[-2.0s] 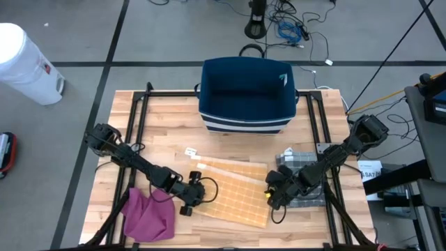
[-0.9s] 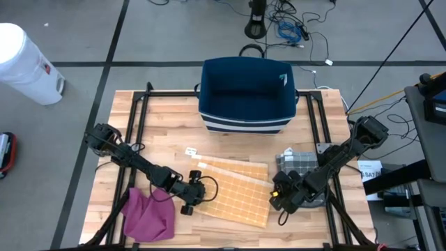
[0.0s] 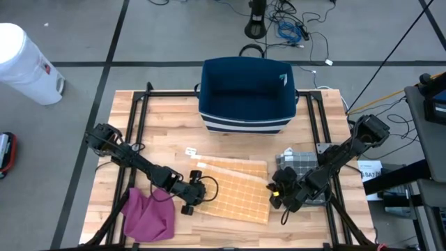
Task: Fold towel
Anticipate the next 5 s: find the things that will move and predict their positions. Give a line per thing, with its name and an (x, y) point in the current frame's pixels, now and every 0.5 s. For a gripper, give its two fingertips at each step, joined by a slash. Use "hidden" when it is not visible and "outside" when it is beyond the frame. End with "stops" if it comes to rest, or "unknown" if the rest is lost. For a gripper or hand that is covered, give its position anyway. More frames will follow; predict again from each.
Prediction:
orange checked towel: (229, 188) (229, 183) (226, 173) (225, 172) (225, 172) (224, 179) (222, 190) (220, 193) (219, 196) stops
robot's left gripper: (205, 192)/(203, 200) (208, 190)/(206, 198) (209, 191)/(207, 199) (210, 181)/(210, 189) (210, 180)/(209, 189) (205, 186)/(203, 194) (194, 203)/(190, 209) (215, 189)/(212, 196) (226, 183)/(222, 192) (227, 186)/(220, 196) (212, 188)/(208, 193)
robot's right gripper: (267, 186)/(267, 186) (259, 173)/(259, 173) (255, 156)/(255, 156) (251, 152)/(251, 152) (250, 148)/(250, 148) (253, 165)/(253, 165) (258, 189)/(258, 189) (255, 202)/(255, 202) (250, 203)/(250, 203) (244, 209)/(244, 209) (246, 207)/(246, 207)

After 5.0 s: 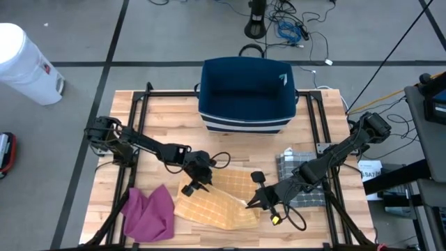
orange checked towel: (218, 197) (218, 197) (217, 195) (216, 194) (214, 191) (214, 189) (215, 187) stops
robot's left gripper: (212, 188)/(208, 193) (202, 183)/(199, 187) (198, 182)/(197, 184) (192, 184)/(192, 184) (192, 180)/(192, 180) (186, 173)/(186, 173) (189, 172)/(189, 172) (188, 172)/(188, 172) (189, 168)/(189, 169) (189, 164)/(188, 169) (206, 173)/(203, 180)
robot's right gripper: (246, 207)/(246, 207) (247, 207)/(247, 207) (250, 202)/(250, 202) (251, 199)/(251, 199) (250, 188)/(250, 188) (251, 170)/(251, 170) (252, 168)/(252, 168) (252, 164)/(253, 161) (257, 173)/(259, 164) (249, 181)/(250, 172) (240, 172)/(241, 164)

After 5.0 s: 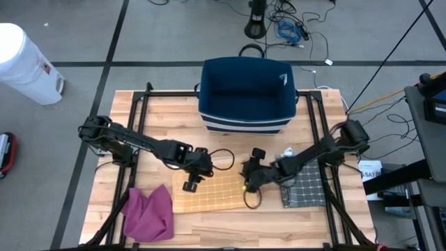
orange checked towel: (215, 184) (215, 184) (215, 184) (215, 184) (220, 180) (226, 176) (227, 175) stops
robot's left gripper: (206, 173)/(203, 180) (211, 180)/(209, 186) (216, 197)/(213, 204) (216, 200)/(213, 206) (224, 197)/(221, 203) (231, 188)/(229, 195) (218, 188)/(215, 194) (215, 192)/(211, 198) (218, 201)/(215, 208) (223, 195)/(220, 202) (212, 184)/(209, 190)
robot's right gripper: (240, 172)/(241, 164) (238, 172)/(240, 164) (239, 197)/(238, 189) (239, 200)/(238, 192) (249, 193)/(249, 186) (259, 185)/(259, 177) (243, 197)/(243, 189) (251, 198)/(252, 190) (258, 186)/(259, 179) (259, 178)/(261, 171) (234, 197)/(234, 189)

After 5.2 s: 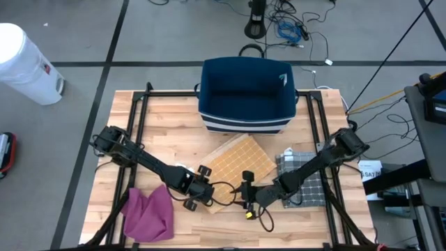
orange checked towel: (230, 173) (231, 175) (231, 175) (231, 175) (231, 175) (233, 179) (239, 181) (244, 178) stops
robot's left gripper: (207, 186)/(205, 192) (215, 199)/(212, 205) (216, 202)/(212, 208) (221, 204)/(217, 210) (221, 188)/(218, 195) (218, 184)/(215, 190) (217, 187)/(214, 193) (222, 194)/(218, 200) (221, 200)/(216, 207) stops
robot's right gripper: (230, 201)/(230, 193) (226, 211)/(225, 203) (225, 208)/(224, 200) (229, 211)/(228, 203) (226, 209)/(225, 201) (224, 214)/(223, 206) (248, 218)/(246, 210) (256, 210)/(253, 202) (254, 226)/(250, 212) (256, 224)/(252, 211) (255, 222)/(252, 210)

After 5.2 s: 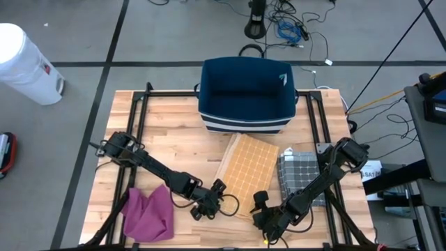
orange checked towel: (243, 177) (243, 176) (244, 173) (245, 172) (246, 171) (246, 170) (245, 170) (245, 171) (242, 179) (235, 193) (232, 194)
robot's left gripper: (224, 200)/(216, 209) (224, 199)/(216, 208) (225, 195)/(218, 204) (225, 189)/(219, 199) (221, 186)/(219, 190) (220, 187)/(218, 191) (219, 190)/(217, 194) (218, 189)/(217, 193) (215, 200)/(215, 201) (209, 220)/(209, 221) (213, 209)/(213, 209)
robot's right gripper: (253, 223)/(250, 212) (248, 213)/(248, 212) (246, 208)/(246, 208) (250, 202)/(250, 202) (252, 204)/(252, 204) (253, 205)/(253, 205) (252, 205)/(252, 205) (253, 205)/(253, 205) (250, 216)/(250, 216) (251, 232)/(251, 232) (249, 227)/(249, 227)

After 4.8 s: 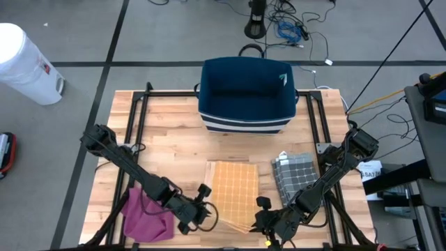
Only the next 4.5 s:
orange checked towel: (232, 197) (233, 191) (234, 183) (232, 172) (232, 169) (229, 165) (229, 162) (229, 161) (230, 161) (232, 162)
robot's left gripper: (211, 214)/(211, 215) (217, 199)/(217, 199) (225, 179)/(225, 179) (221, 165)/(221, 165) (220, 161)/(220, 161) (216, 152)/(216, 153) (215, 147)/(216, 148) (215, 140)/(217, 147) (221, 156)/(222, 164) (221, 168)/(220, 177)
robot's right gripper: (250, 231)/(250, 231) (250, 213)/(250, 213) (252, 193)/(252, 193) (253, 172)/(253, 171) (253, 170)/(255, 164) (258, 178)/(261, 169) (257, 188)/(260, 179) (256, 196)/(259, 187) (249, 186)/(252, 178) (238, 169)/(240, 161)

